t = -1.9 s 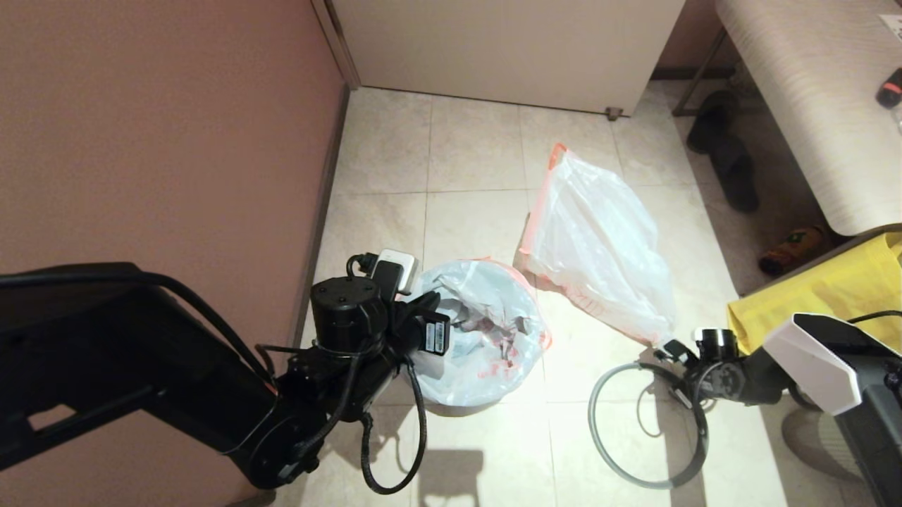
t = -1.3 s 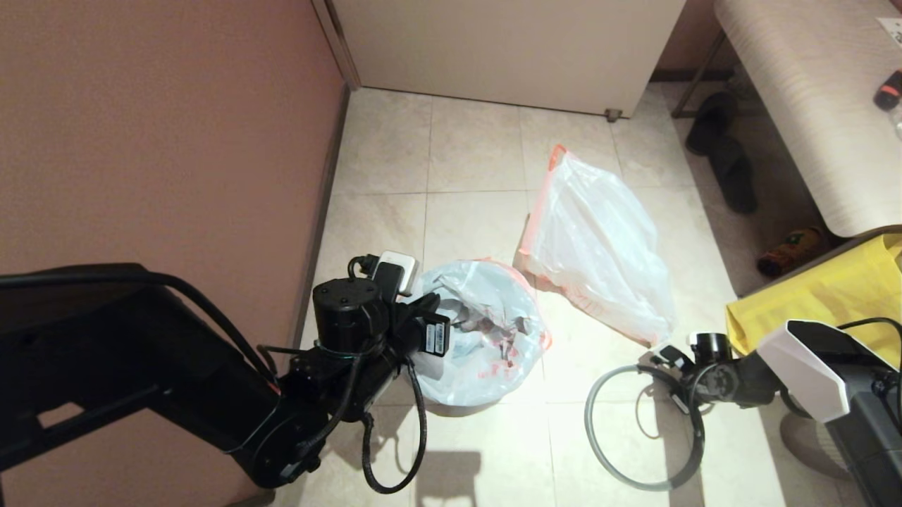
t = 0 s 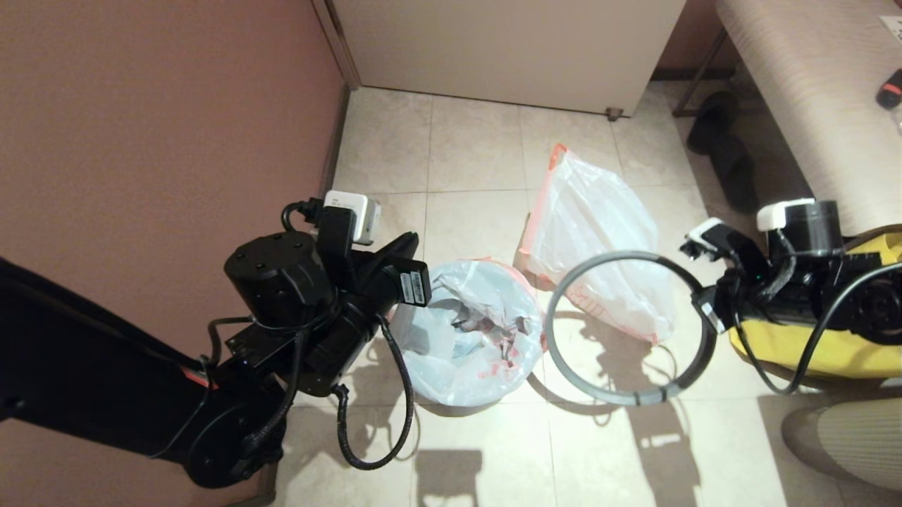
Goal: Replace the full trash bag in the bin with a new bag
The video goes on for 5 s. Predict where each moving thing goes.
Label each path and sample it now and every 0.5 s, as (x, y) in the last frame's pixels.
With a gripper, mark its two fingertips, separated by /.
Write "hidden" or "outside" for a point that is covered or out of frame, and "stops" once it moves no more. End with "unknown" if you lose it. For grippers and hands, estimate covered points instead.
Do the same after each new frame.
gray plastic bin ring: (630, 328) (543, 249) (487, 272) (458, 308) (458, 339) (460, 338) (461, 339) (462, 335) stops
robot's left gripper: (412, 238)/(413, 238) (396, 213)/(397, 213) (380, 200)/(381, 200) (375, 199)/(376, 199) stops
robot's right gripper: (699, 293)/(702, 291) (630, 212)/(635, 211) (552, 237)/(556, 235) (524, 282)/(528, 281) (527, 311)/(531, 309) (524, 304)/(528, 302) (528, 307)/(531, 305) (530, 307)/(534, 306) (529, 295)/(532, 294) stops

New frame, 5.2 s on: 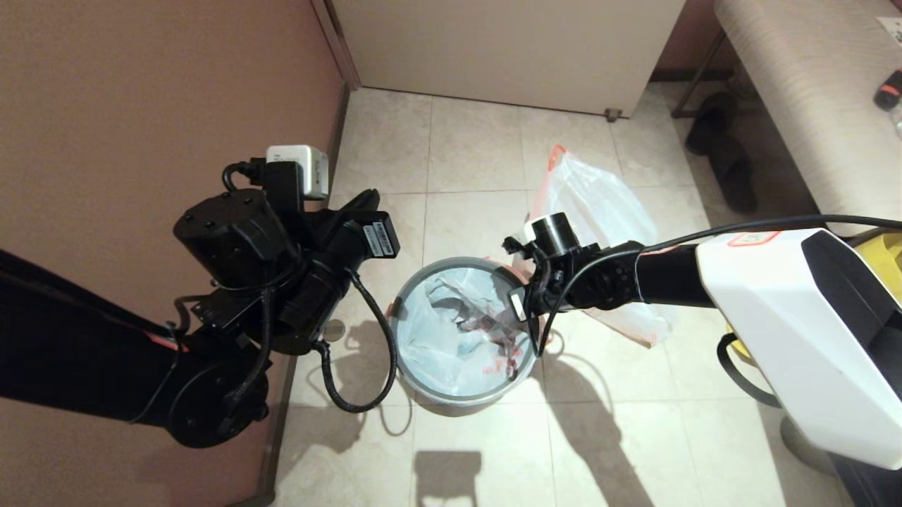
gray plastic bin ring: (464, 331) (462, 332) (461, 334) (459, 335) (458, 335) (457, 334) (454, 334) (447, 336) stops
robot's left gripper: (372, 195)/(373, 195) (371, 194)/(372, 194) (373, 198)/(374, 198) (385, 232)/(387, 232) (402, 281)/(403, 281) (399, 310)/(400, 310) (395, 312)/(396, 312) (395, 309)/(396, 309) (398, 307)/(398, 307) (398, 307)/(399, 307) (399, 320)/(400, 320)
robot's right gripper: (528, 300)/(531, 299) (520, 312)/(530, 308) (509, 314)/(548, 301) (523, 296)/(578, 303) (522, 304)/(544, 310) (531, 337)/(532, 337) (532, 339)/(532, 339) (524, 331)/(525, 332) (520, 324)/(521, 324) (512, 321)/(513, 321) (500, 331)/(500, 331)

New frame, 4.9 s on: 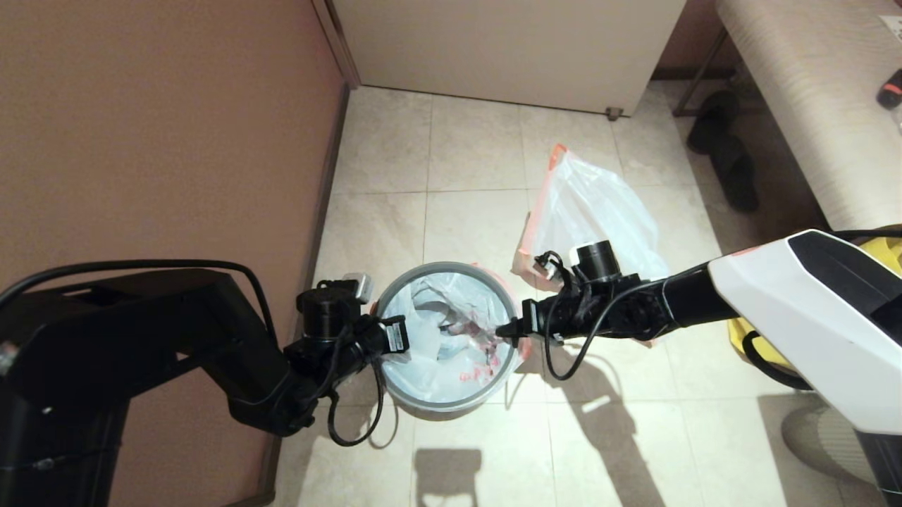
robot's left gripper: (399, 318)/(400, 318) (398, 325)/(399, 325) (400, 315)/(401, 315) (388, 269)/(389, 269) (358, 208)/(359, 208) (245, 174)/(246, 174) (56, 207)/(59, 207) outside outside outside outside
robot's right gripper: (499, 330)/(500, 330) (509, 325)/(510, 325) (507, 330)/(508, 330) (543, 327)/(544, 328) (638, 297)/(640, 297) (790, 293)/(792, 293) outside outside outside outside outside

